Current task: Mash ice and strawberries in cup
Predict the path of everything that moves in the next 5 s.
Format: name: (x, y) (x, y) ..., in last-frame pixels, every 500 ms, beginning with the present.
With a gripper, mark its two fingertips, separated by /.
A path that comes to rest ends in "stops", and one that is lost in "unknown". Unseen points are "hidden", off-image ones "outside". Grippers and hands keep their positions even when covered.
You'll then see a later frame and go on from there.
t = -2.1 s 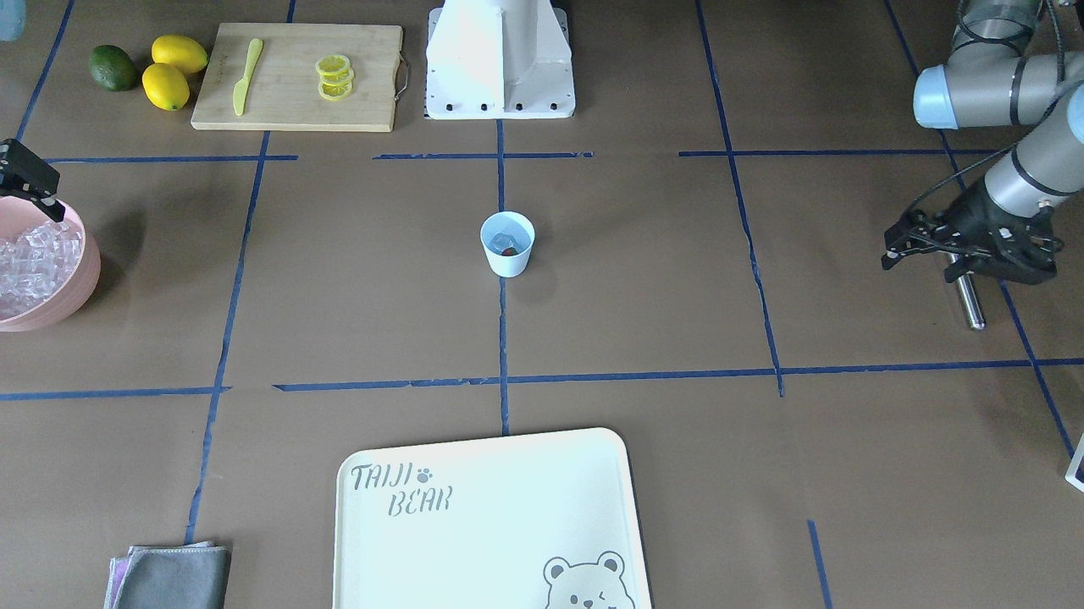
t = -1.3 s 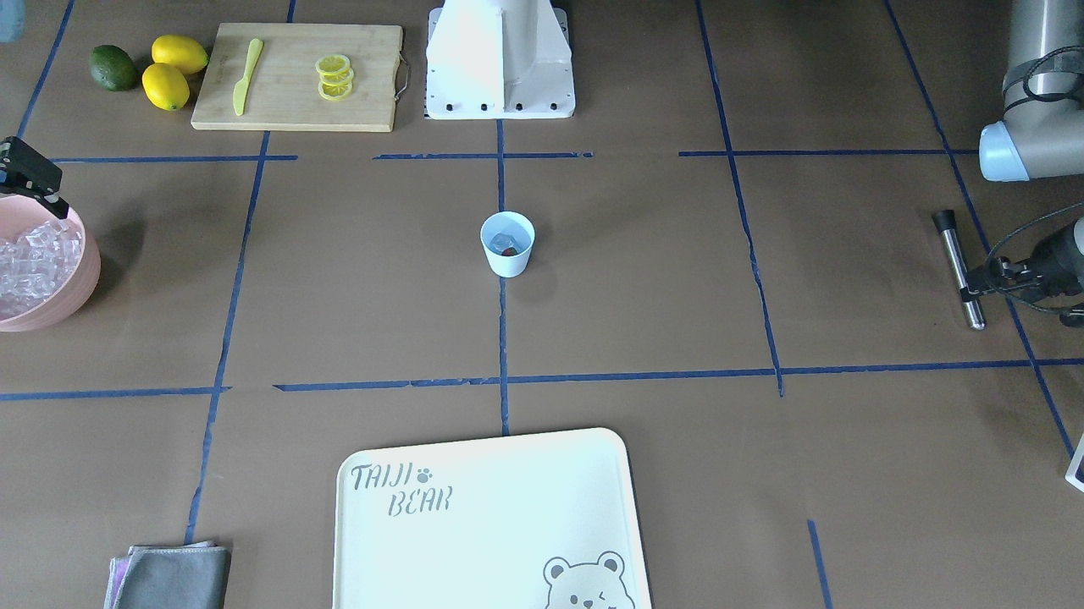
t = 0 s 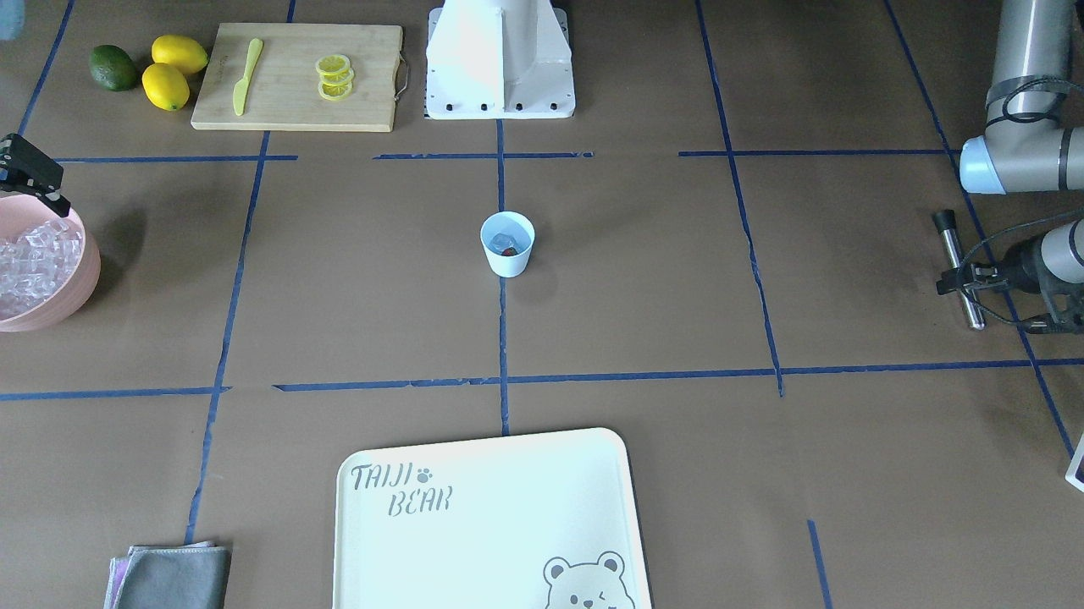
steel muddler with black tip: (960, 269) (954, 270) (948, 271) (942, 272) (834, 238) (703, 198) (551, 156) (519, 166) (495, 177) (498, 193) (500, 200)
robot's left gripper: (989, 289)/(938, 290) (981, 286)/(932, 287) (974, 285)/(933, 286) (947, 291)/(931, 290) (888, 284)/(870, 278) (694, 223)/(676, 211) (545, 192)/(527, 174) (494, 170)/(477, 154) (493, 183)/(476, 168) (492, 193)/(477, 179) (496, 206)/(481, 193)

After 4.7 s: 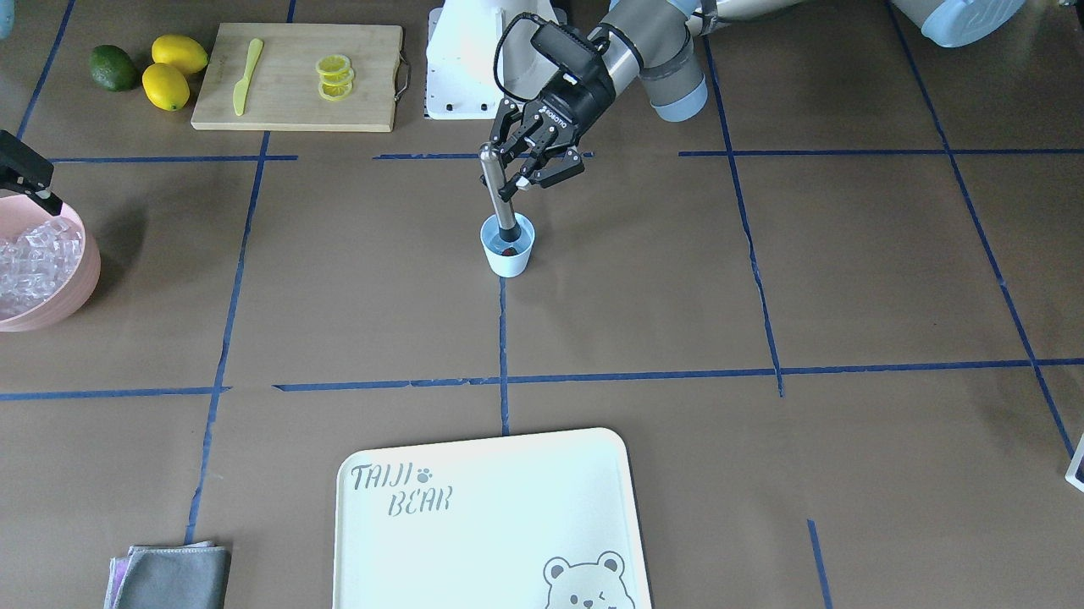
steel muddler with black tip: (500, 200) (501, 201) (493, 186) (496, 160) (598, 206) (700, 251) (796, 259) (888, 252) (961, 247) stops
robot's left gripper: (495, 201)/(480, 188) (496, 206)/(482, 193) (491, 199)/(476, 186) (472, 147)/(455, 132) (538, 186)/(517, 172) (671, 281)/(648, 272) (865, 301)/(843, 296) (953, 272)/(933, 272) (969, 264)/(950, 265) stops

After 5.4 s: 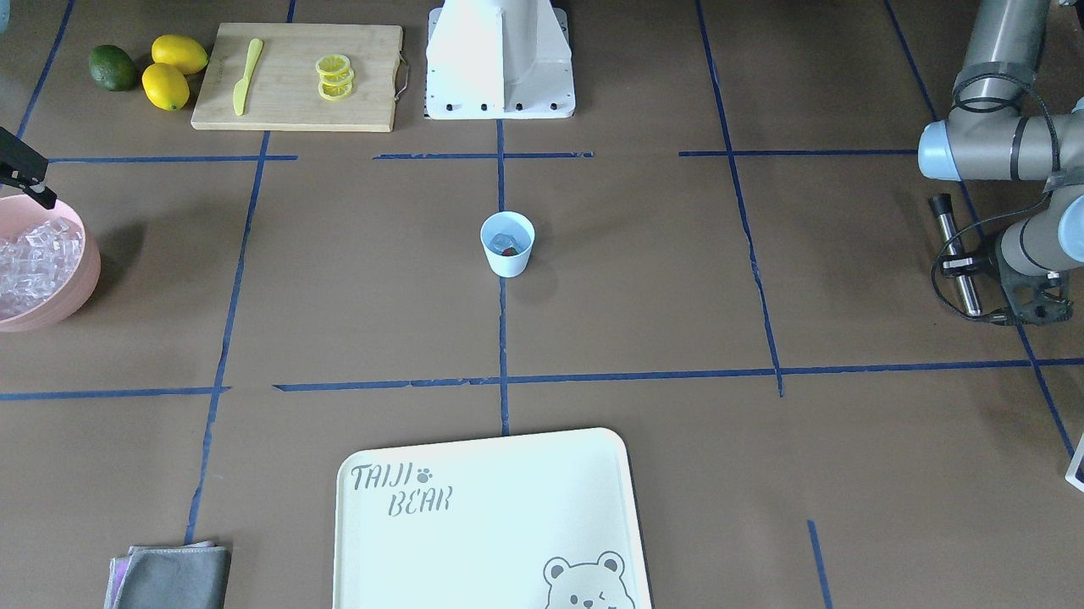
robot's left gripper: (962, 271)/(944, 273) (964, 271)/(943, 273) (990, 272)/(932, 276) (1039, 237)/(979, 234) outside/(1058, 186) outside/(1082, 148) outside outside outside/(1080, 186) outside/(1076, 177) outside/(1071, 163)
robot's right gripper: (51, 203)/outside (51, 201)/outside (50, 200)/outside (9, 195)/outside outside outside outside outside stops

